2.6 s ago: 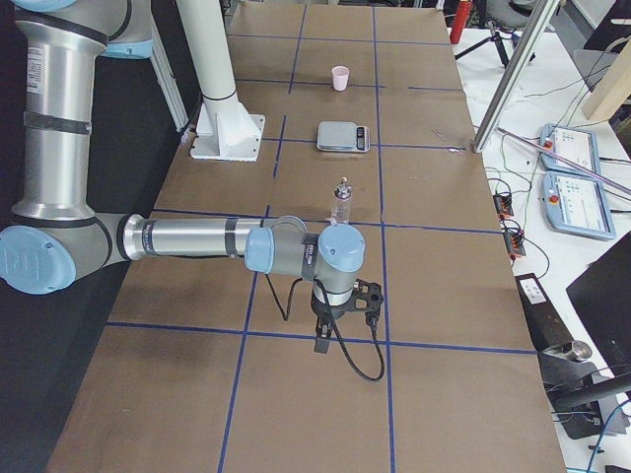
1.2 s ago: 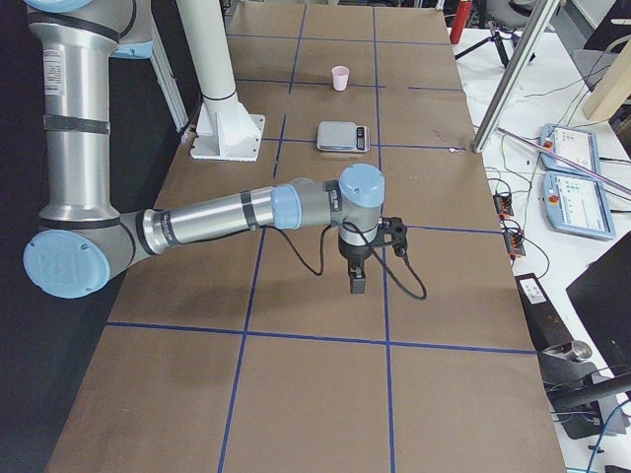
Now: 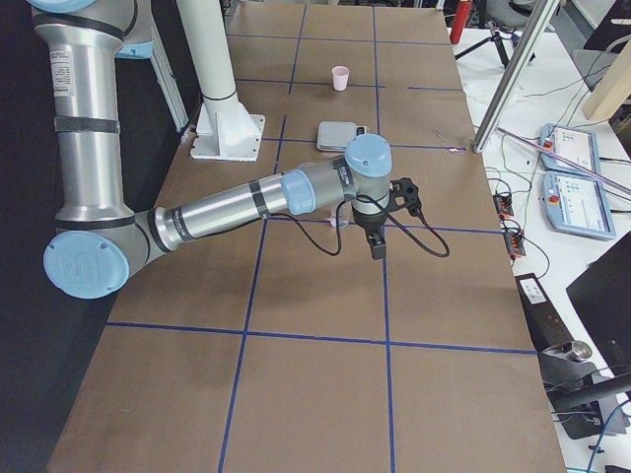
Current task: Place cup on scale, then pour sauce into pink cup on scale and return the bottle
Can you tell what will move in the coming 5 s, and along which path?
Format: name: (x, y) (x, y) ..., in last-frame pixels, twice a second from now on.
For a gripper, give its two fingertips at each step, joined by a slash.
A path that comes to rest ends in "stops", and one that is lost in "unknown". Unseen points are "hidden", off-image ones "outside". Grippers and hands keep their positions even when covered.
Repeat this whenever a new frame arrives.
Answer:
pink cup: (340, 78) (340, 78) (340, 78) (340, 78) (340, 78) (340, 78) (340, 78) (340, 78) (340, 91) (339, 106) (339, 120)
right gripper (far arm): outside outside (350, 52)/(350, 48) (346, 58)/(346, 54) (341, 66)/(341, 62) (340, 69)/(340, 65) (340, 68)/(340, 66) (340, 68)/(340, 66) (340, 81)/(340, 79) (339, 96)/(339, 93) (339, 110)/(339, 107)

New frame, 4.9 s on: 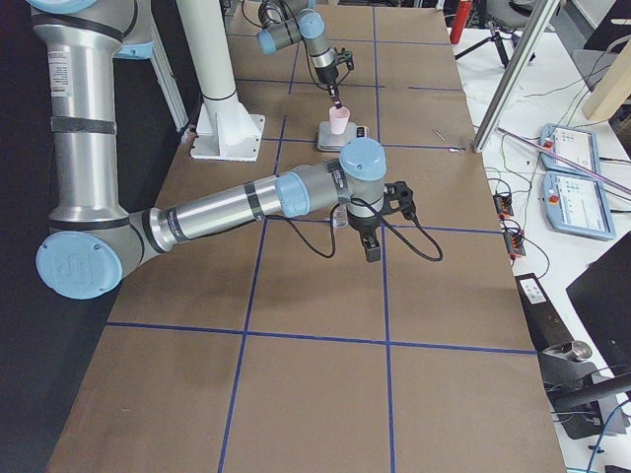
left gripper (near arm): (374, 261)/(373, 253) (374, 261)/(373, 253) (374, 261)/(373, 253) (370, 247)/(369, 239) (365, 230)/(364, 222) (358, 212)/(357, 204) (332, 179)/(332, 172) (322, 190)/(323, 184) (313, 203)/(315, 197) (319, 210)/(322, 204) (326, 218)/(329, 210)
right gripper (far arm): (339, 109)/(339, 106) (340, 111)/(340, 108) (340, 113)/(340, 109) (346, 89)/(346, 85) (352, 58)/(352, 54) (359, 29)/(359, 25) outside outside outside outside outside

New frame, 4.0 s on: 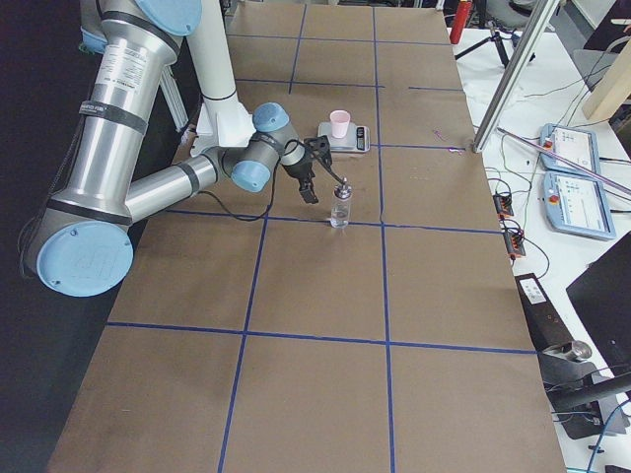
left gripper (near arm): (313, 203)/(314, 197) (319, 210)/(322, 203) (326, 217)/(329, 210) (330, 219)/(333, 210) (334, 219)/(336, 210) (335, 218)/(337, 209) (334, 218)/(336, 209) (335, 218)/(337, 209) (337, 217)/(339, 209) (339, 217)/(341, 208) (342, 215)/(342, 207)

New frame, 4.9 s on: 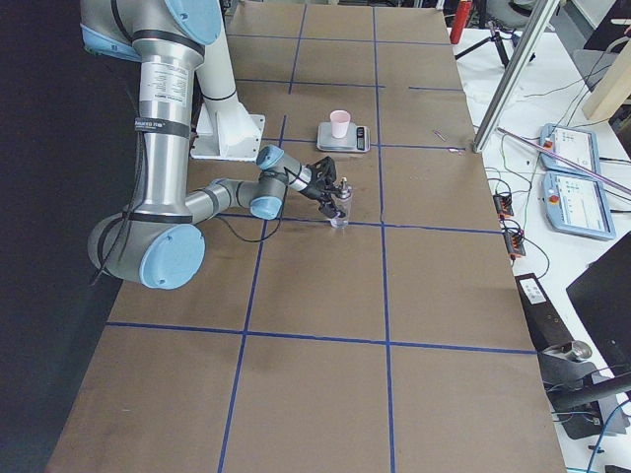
clear glass sauce bottle: (341, 206) (344, 202) (346, 198) (353, 190) (364, 179) (373, 168) (368, 156) (364, 144) (359, 132) (360, 129) (362, 127)
left gripper (near arm): (341, 216)/(342, 207) (345, 211)/(345, 203) (348, 207)/(349, 199) (356, 198)/(356, 190) (368, 185)/(366, 178) (378, 172)/(376, 165) (372, 157)/(372, 149) (367, 142)/(369, 134) (361, 127)/(365, 119) (359, 129)/(366, 118) (357, 131)/(367, 116)

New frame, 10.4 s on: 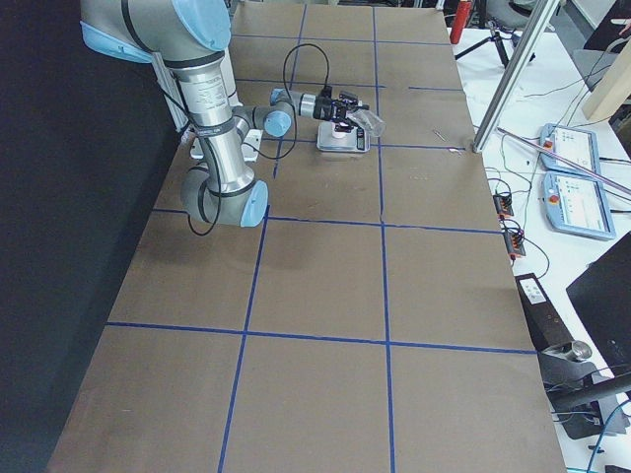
clear glass sauce bottle: (365, 119) (363, 119) (362, 119) (360, 122) (356, 133) (355, 146) (356, 162) (358, 178) (358, 186) (356, 190) (352, 192)
left gripper (near arm): (360, 125)/(368, 107) (361, 123)/(366, 109) (363, 122)/(363, 111) (363, 124)/(361, 116) (359, 137)/(357, 129) (358, 152)/(356, 144) (360, 169)/(359, 160) (362, 186)/(362, 177) (361, 195)/(361, 186) (356, 198)/(358, 188) (352, 200)/(354, 190)

